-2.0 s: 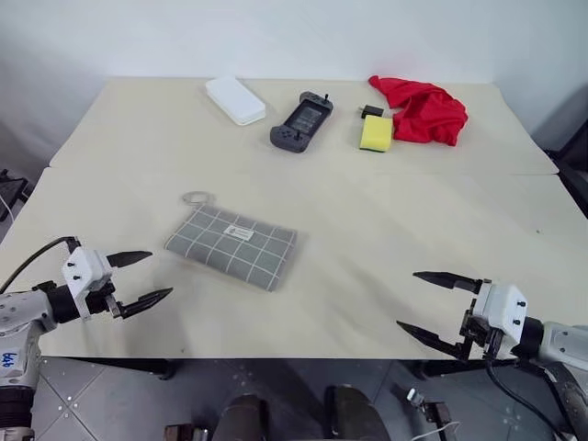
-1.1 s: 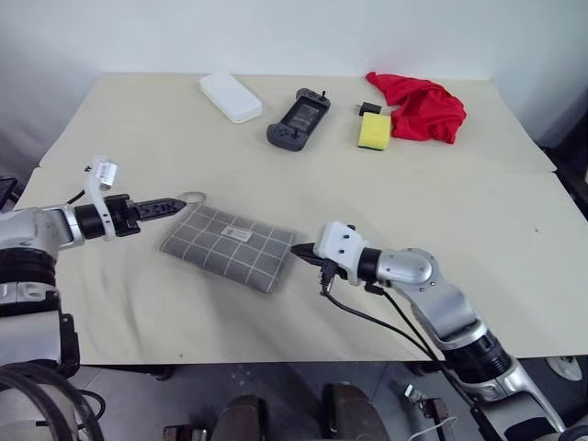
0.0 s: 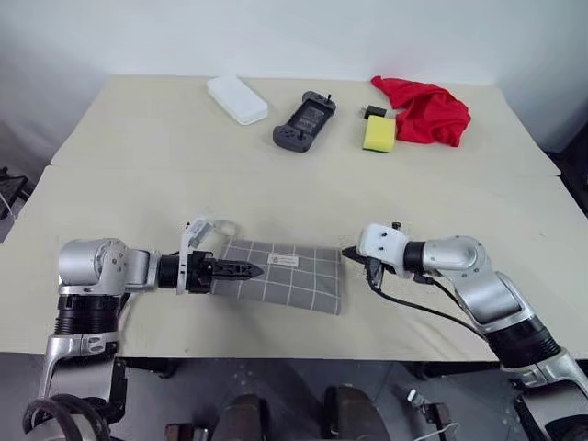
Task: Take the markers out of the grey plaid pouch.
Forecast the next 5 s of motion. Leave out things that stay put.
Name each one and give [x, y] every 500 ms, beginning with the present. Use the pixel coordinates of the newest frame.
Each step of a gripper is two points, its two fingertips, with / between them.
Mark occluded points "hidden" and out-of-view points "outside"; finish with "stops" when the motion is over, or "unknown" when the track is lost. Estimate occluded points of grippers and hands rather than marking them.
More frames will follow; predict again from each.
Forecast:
grey plaid pouch: [278, 275] [278, 275] [283, 276] [285, 277] [288, 277] [272, 212] [301, 205] [314, 195] [325, 198] [322, 206] [323, 205]
left gripper: [264, 271]/[257, 274] [240, 257]/[230, 265] [241, 254]/[231, 259] [252, 252]/[243, 256] [255, 261]/[251, 263] [236, 210]/[240, 212] [261, 201]/[264, 203] [279, 183]/[282, 186] [299, 204]/[301, 209] [300, 221]/[302, 227] [299, 220]/[300, 230]
right gripper: [341, 251]/[341, 254] [331, 249]/[331, 252] [320, 271]/[320, 274] [320, 272]/[320, 275] [322, 274]/[322, 277] [365, 236]/[356, 256] [364, 185]/[350, 210] [323, 171]/[306, 194] [327, 176]/[304, 198] [318, 202]/[295, 222] [306, 201]/[302, 206]

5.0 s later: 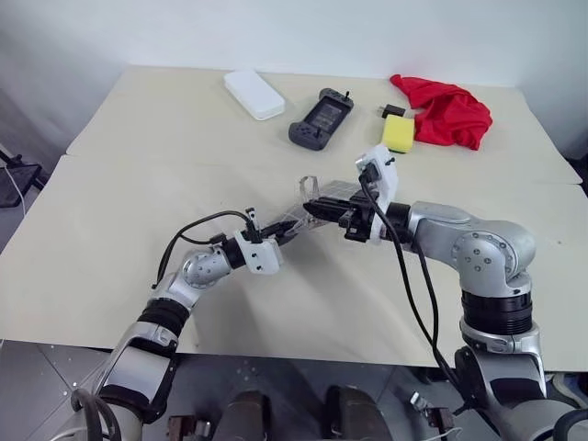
grey plaid pouch: [323, 205] [331, 203] [319, 217] [314, 211] [326, 207] [347, 219] [349, 221] [346, 242] [326, 232] [322, 224] [322, 222]
left gripper: [299, 220]/[300, 230] [301, 222]/[307, 227] [282, 225]/[288, 228] [276, 217]/[280, 219] [287, 216]/[292, 219] [303, 230]/[308, 235] [306, 234]/[311, 240] [310, 266]/[314, 270] [295, 240]/[299, 244] [293, 240]/[297, 244] [287, 237]/[291, 241]
right gripper: [306, 201]/[302, 206] [338, 181]/[336, 184] [392, 173]/[390, 176] [424, 191]/[418, 196] [440, 202]/[432, 212] [410, 190]/[407, 199] [372, 220]/[371, 225] [352, 248]/[353, 253] [311, 236]/[311, 243] [302, 233]/[303, 238] [333, 214]/[332, 224]

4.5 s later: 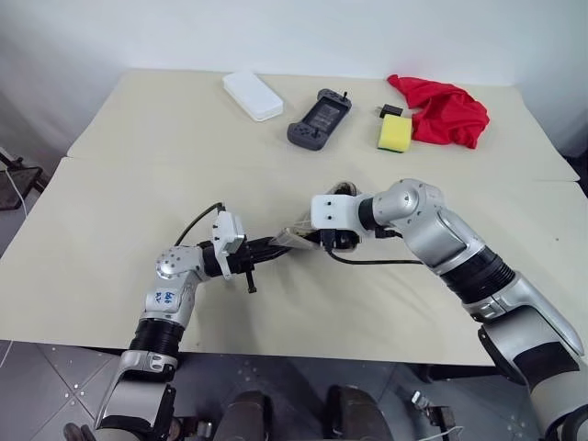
grey plaid pouch: [322, 224] [322, 222] [322, 221] [345, 245] [365, 245] [358, 238] [354, 237] [355, 246] [348, 251] [345, 249] [343, 243]
red and black marker: hidden hidden [367, 198] [508, 199] [505, 269] [451, 287] [415, 304] [403, 309] [414, 303] [413, 303] [409, 304]
left gripper: [293, 240]/[297, 244] [287, 237]/[291, 241] [281, 235]/[286, 239] [296, 248]/[301, 252] [313, 247]/[319, 251] [310, 243]/[314, 247] [311, 241]/[316, 244] [313, 249]/[318, 253] [311, 260]/[315, 265] [309, 260]/[313, 265] [308, 255]/[313, 260]
right gripper: [302, 233]/[303, 238] [333, 214]/[332, 224] [363, 194]/[360, 210] [507, 196]/[505, 201] [504, 259]/[488, 266] [478, 163]/[468, 179] [379, 228]/[379, 233] [363, 248]/[363, 254] [329, 255]/[329, 261] [319, 254]/[319, 260] [320, 249]/[320, 254]

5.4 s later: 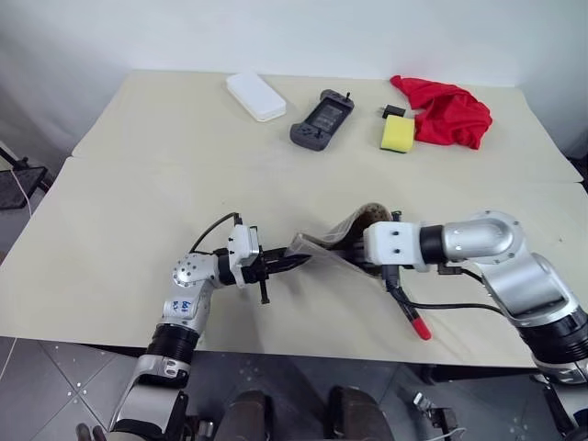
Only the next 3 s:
grey plaid pouch: [345, 243] [346, 242] [347, 241] [320, 229] [265, 223] [230, 220] [227, 221]
green highlighter: hidden [367, 238] [414, 155] [469, 263] [469, 270] stops
left gripper: [308, 252]/[312, 256] [305, 250]/[309, 255] [303, 250]/[309, 255] [278, 238]/[284, 243] [226, 229]/[224, 236] [178, 221]/[184, 241] [155, 217]/[176, 255]
right gripper: [329, 247]/[329, 253] [355, 228]/[350, 238] [422, 139]/[412, 141] [463, 247]/[453, 254] [426, 229]/[412, 256] [408, 225]/[393, 266] [414, 235]/[403, 280]

